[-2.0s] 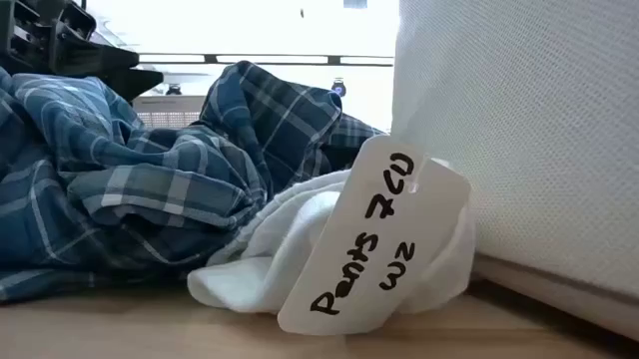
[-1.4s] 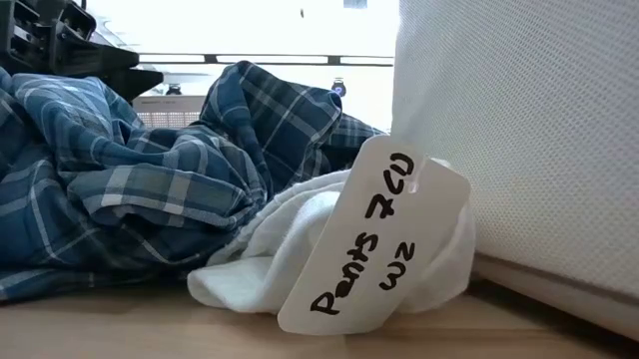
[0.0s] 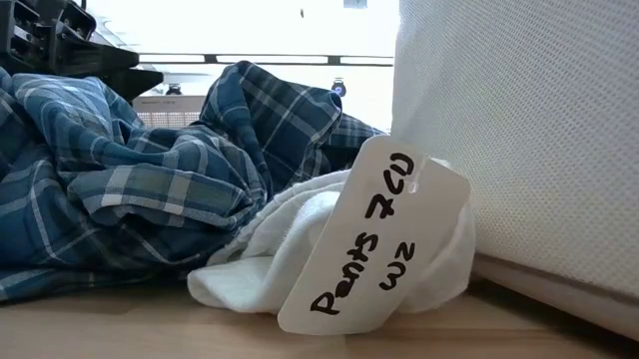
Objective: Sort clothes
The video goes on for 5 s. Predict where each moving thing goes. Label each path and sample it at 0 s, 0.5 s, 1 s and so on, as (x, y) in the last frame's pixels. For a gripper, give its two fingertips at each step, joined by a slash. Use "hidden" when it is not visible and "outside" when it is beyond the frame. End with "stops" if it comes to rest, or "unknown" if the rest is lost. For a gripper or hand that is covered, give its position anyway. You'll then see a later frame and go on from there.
blue plaid garment: (160, 179) (160, 179) (160, 179) (160, 179) (160, 179) (160, 179) (160, 180) (174, 158) (210, 102) (216, 75) (204, 99)
robot's left gripper: (161, 78)/(140, 62) (161, 74)/(141, 58) outside outside outside outside (169, 94)/(122, 74) (183, 198)/(147, 204) outside outside (230, 44)/(231, 44)

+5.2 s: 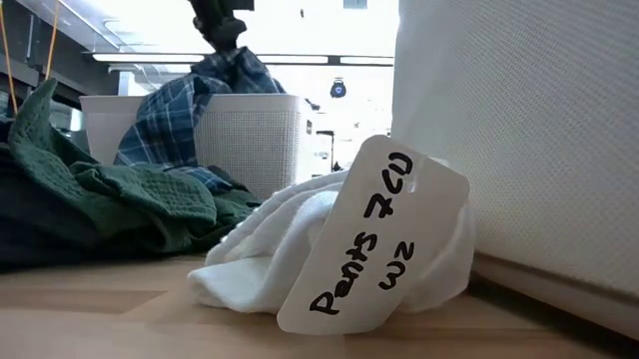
blue plaid garment: (200, 118) (189, 139) (188, 142) (194, 135) (211, 119) (228, 103) (208, 97) (200, 111) (203, 115) (199, 140) (198, 150)
robot's left gripper: (232, 64)/(236, 66) (230, 44)/(244, 39) (162, 9)/outside (94, 122)/(128, 112) (137, 159)/(168, 145) (231, 63)/(231, 62) outside (215, 72)/(222, 73) (203, 53)/(222, 51) (227, 59)/(241, 38) (167, 85)/(166, 62)

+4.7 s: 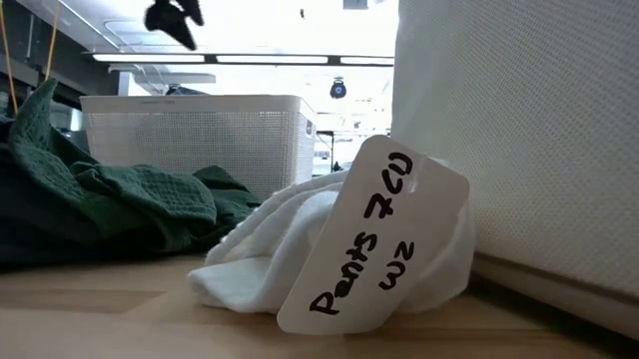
dark green garment: (128, 193) (128, 194) (128, 194) (134, 184) (168, 129) (201, 75) (228, 32) hidden hidden hidden hidden
robot's left gripper: (191, 50)/(199, 29) (182, 125)/(178, 117) (224, 172)/(221, 181) (200, 246)/(189, 259) (238, 141)/(237, 141) outside outside (188, 139)/(190, 139) (215, 101)/(228, 94) (207, 36)/(212, 11) outside

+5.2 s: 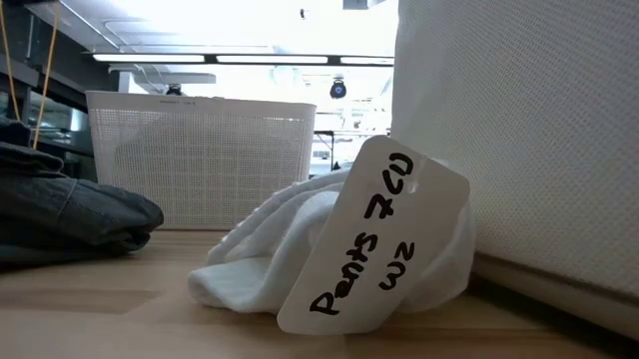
dark grey pants: (58, 207) (90, 196) (122, 184) (154, 158) (186, 121) (218, 85) hidden hidden hidden hidden hidden
white perforated plastic basket: (200, 162) (200, 162) (200, 162) (200, 162) (200, 162) (200, 162) (200, 162) (182, 158) (157, 153) stops
robot's left gripper: outside outside (32, 227)/(30, 228) outside outside (236, 30)/(236, 30) (220, 137)/(220, 137) (163, 160)/(163, 160) (174, 148)/(175, 148) (210, 96)/(217, 92) outside

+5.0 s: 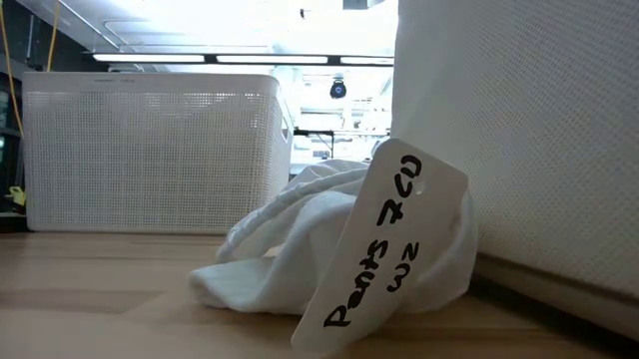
white garment: hidden hidden hidden hidden hidden hidden hidden (396, 102) (384, 52) hidden hidden
robot's right gripper: (496, 86)/(484, 120) (496, 86)/(484, 120) outside/(502, 31) outside/(485, 14) (456, 37)/(471, 48) (471, 128)/(482, 126) (467, 170)/(469, 169) outside outside outside outside

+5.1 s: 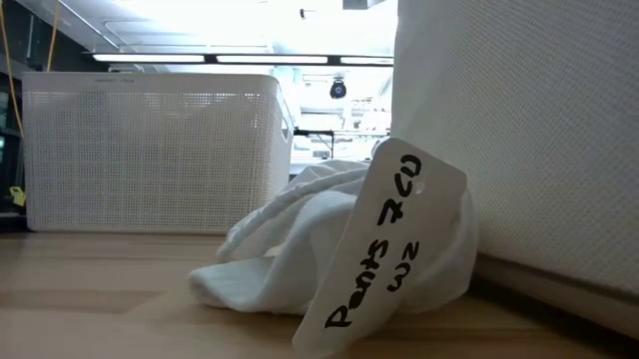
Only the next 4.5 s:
white pants with tag: (349, 243) (349, 243) (349, 243) (349, 243) (349, 243) (349, 243) (298, 252) (262, 255) stops
white fabric bin: (519, 150) (519, 150) (519, 150) (519, 150) (519, 150) (519, 150) (502, 158) (493, 163) (493, 163) (499, 166)
robot's right gripper: outside outside outside (534, 23)/(556, 43) (586, 37)/(637, 44) (593, 84)/outside (506, 20)/(506, 20) outside outside outside

